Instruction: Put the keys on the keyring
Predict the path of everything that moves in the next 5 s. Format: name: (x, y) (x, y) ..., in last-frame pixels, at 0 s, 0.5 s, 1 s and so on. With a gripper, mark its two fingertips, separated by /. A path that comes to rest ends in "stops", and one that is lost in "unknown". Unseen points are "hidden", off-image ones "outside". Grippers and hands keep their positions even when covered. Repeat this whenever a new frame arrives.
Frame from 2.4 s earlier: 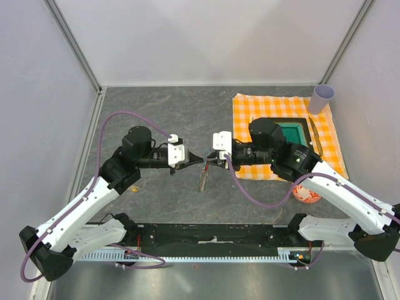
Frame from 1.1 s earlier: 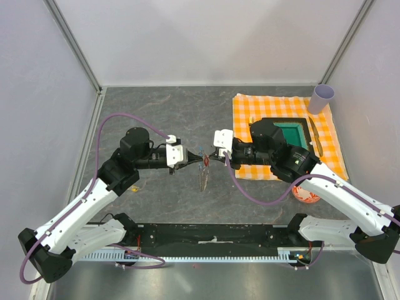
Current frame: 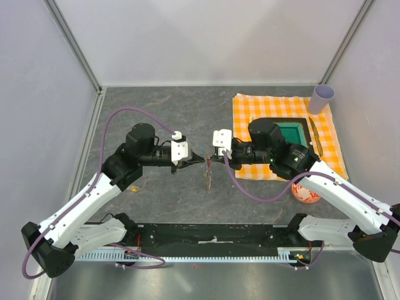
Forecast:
large metal keyring with blue tag: (207, 169) (207, 170) (208, 174) (204, 170) (200, 163) (188, 149) (196, 160) (199, 161) (195, 154) (199, 158) (204, 163)
key with red tag: (209, 163) (209, 163) (206, 159) (211, 157) (213, 153) (217, 138) (212, 146) (210, 150) (208, 153) stops
robot's left gripper: (204, 161)/(204, 161) (206, 161)/(206, 161) (207, 164)/(207, 164) (204, 162)/(204, 162) (197, 153)/(197, 153) (188, 141)/(188, 141) (192, 143)/(192, 143) (193, 145)/(193, 145) (195, 147)/(195, 147) (199, 152)/(199, 152) (200, 154)/(200, 154)
robot's right gripper: (211, 158)/(211, 158) (211, 158)/(211, 158) (208, 155)/(208, 155) (210, 151)/(210, 151) (216, 149)/(216, 149) (219, 135)/(219, 135) (214, 141)/(214, 141) (212, 144)/(212, 144) (210, 149)/(210, 149) stops

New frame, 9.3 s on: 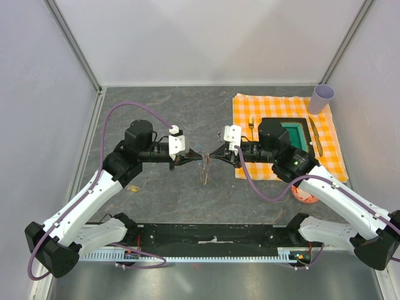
large metal keyring with blue tag: (204, 165) (205, 167) (204, 167) (205, 169) (206, 172) (207, 172) (206, 172) (206, 172) (206, 172) (204, 170) (205, 167)
robot's right gripper: (210, 154)/(210, 154) (210, 154)/(210, 154) (209, 155)/(209, 155) (206, 155)/(206, 155) (206, 156)/(206, 156) (205, 156)/(205, 156) (204, 156)/(204, 156) (202, 155)/(202, 155) (202, 154)/(202, 154) (202, 153)/(202, 153) (211, 150)/(211, 150)

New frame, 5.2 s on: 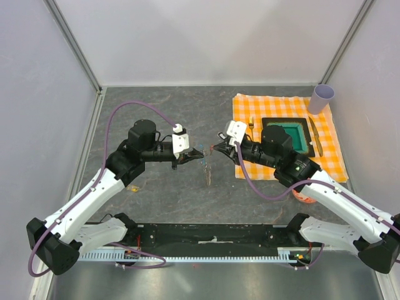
key with red tag: (211, 149) (211, 153) (211, 157) (211, 161) stops
robot's right gripper: (214, 146)/(214, 146) (214, 153)/(214, 153) (214, 155)/(214, 155) stops

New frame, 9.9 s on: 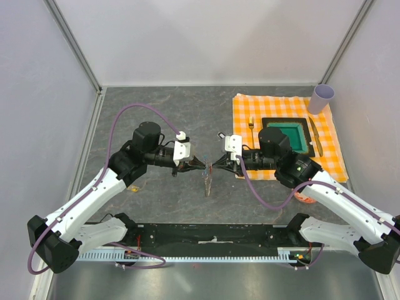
large metal keyring with blue tag: (208, 176) (207, 175) (207, 175) (207, 174) (206, 176) (206, 176) (206, 176) (204, 175) (203, 173) (202, 172) (201, 170)
key with red tag: (211, 169) (212, 167) (212, 167) (211, 168) (211, 168) (210, 169) (208, 168) (207, 167) (205, 165) (204, 163) (203, 162)
robot's left gripper: (205, 167)/(205, 167) (205, 166)/(205, 166) (205, 166)/(205, 166) (205, 166)/(205, 166) (205, 166)/(205, 166) (205, 165)/(205, 165) (205, 165)/(205, 165) (205, 160)/(205, 160) (203, 159)/(203, 159) (201, 158)/(201, 158) (200, 155)/(200, 155)
robot's right gripper: (213, 165)/(213, 165) (213, 163)/(213, 163) (214, 163)/(214, 163) (213, 163)/(213, 163) (213, 164)/(213, 164) (212, 164)/(212, 164) (211, 164)/(211, 164) (210, 165)/(210, 165) (210, 162)/(210, 162) (208, 162)/(208, 162) (207, 165)/(209, 158)

